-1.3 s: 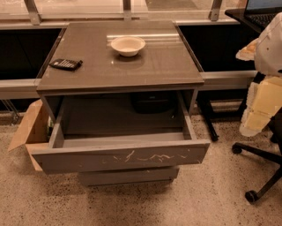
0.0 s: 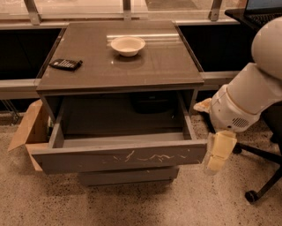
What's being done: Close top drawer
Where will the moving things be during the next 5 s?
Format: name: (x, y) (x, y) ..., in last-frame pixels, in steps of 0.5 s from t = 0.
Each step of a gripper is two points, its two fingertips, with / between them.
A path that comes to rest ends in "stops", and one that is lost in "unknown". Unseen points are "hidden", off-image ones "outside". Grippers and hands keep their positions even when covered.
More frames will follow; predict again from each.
gray scratched drawer: (122, 132) (122, 132) (122, 132) (122, 132) (122, 132) (122, 132) (121, 126) (121, 118) (121, 113) (121, 111) (120, 108)
robot gripper: (194, 107)/(209, 173) (190, 131)/(198, 166) (185, 154)/(187, 159) (181, 158)/(183, 163) (174, 161)/(176, 166) (167, 162)/(168, 167) (166, 150)/(172, 174) (166, 135)/(177, 180) (168, 131)/(175, 162) (171, 128)/(175, 147) (173, 120)/(180, 148)

